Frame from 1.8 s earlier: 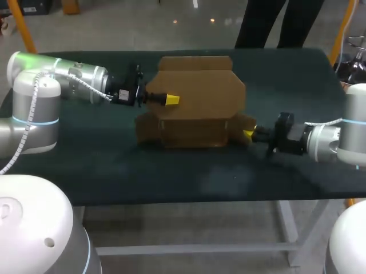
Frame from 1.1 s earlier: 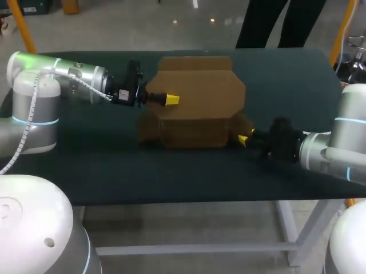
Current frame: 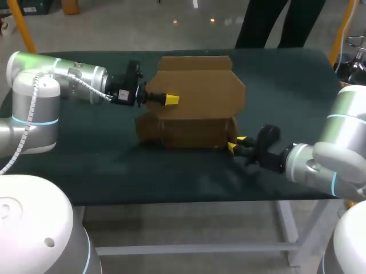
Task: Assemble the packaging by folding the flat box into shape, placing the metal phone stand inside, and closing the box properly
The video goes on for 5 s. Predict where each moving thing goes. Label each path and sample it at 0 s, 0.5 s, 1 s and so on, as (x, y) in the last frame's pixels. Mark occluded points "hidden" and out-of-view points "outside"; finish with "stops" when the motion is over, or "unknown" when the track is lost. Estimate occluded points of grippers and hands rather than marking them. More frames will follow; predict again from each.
robot's right gripper: (236, 143) (232, 145) (237, 145) (249, 150) (267, 145) (270, 145) (266, 143) (258, 137) (252, 141) stops

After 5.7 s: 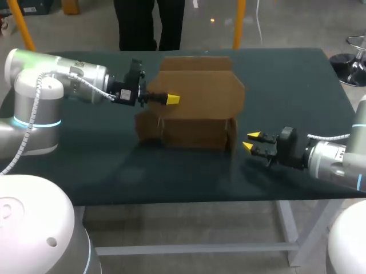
robot's right gripper: (250, 140) (249, 140) (243, 137) (241, 135) (237, 136) (232, 137) (229, 136) (227, 135) (226, 132) (225, 130) (223, 127)

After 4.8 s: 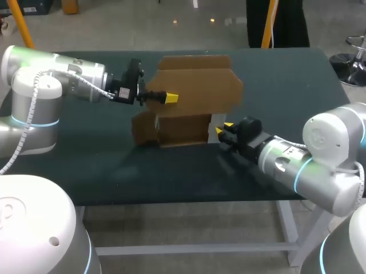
brown cardboard box: (190, 104) (190, 104) (189, 103) (189, 103) (190, 104) (195, 109) (203, 109) (207, 117) (212, 116) (217, 110) (218, 105)
robot's left gripper: (172, 98) (172, 97) (172, 98) (171, 98) (171, 98) (171, 97) (156, 98) (143, 98) (134, 98) (133, 95) (125, 91)
robot's right gripper: (224, 128) (222, 126) (219, 124) (219, 121) (223, 122) (232, 120) (239, 115) (244, 115) (246, 117) (248, 116) (255, 114)

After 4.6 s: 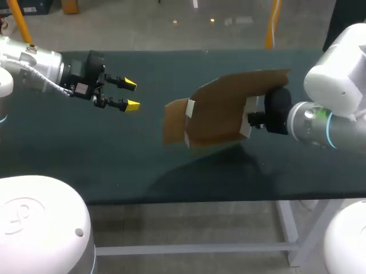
brown cardboard box: (218, 108) (218, 104) (219, 101) (222, 98) (229, 89) (223, 86) (214, 86) (210, 90) (209, 97) (202, 108) (198, 114)
robot's left gripper: (132, 95) (125, 89) (124, 89) (121, 89) (118, 91) (118, 90) (118, 93) (116, 92) (119, 94) (120, 105) (119, 107)
robot's right gripper: (251, 116) (254, 113) (250, 109) (248, 109) (245, 106) (244, 110) (244, 118) (245, 120) (250, 123) (241, 134) (238, 137)

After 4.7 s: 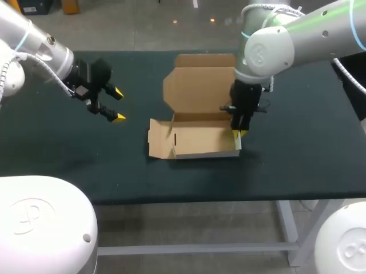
brown cardboard box: (199, 112) (197, 115) (196, 118) (194, 121) (193, 121) (192, 120) (192, 117) (192, 116) stops
robot's right gripper: (240, 134) (237, 138) (236, 141) (235, 142) stops

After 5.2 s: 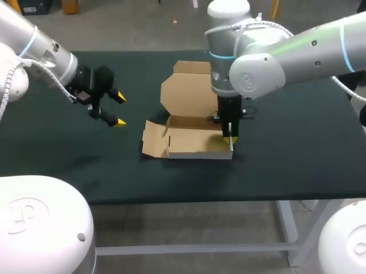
brown cardboard box: (193, 114) (193, 114) (188, 116) (190, 118) (187, 117) stops
robot's left gripper: (120, 111) (120, 111) (120, 111) (120, 111) (120, 111) (120, 111) (125, 110) (123, 121) (122, 126) (123, 132) (130, 134)

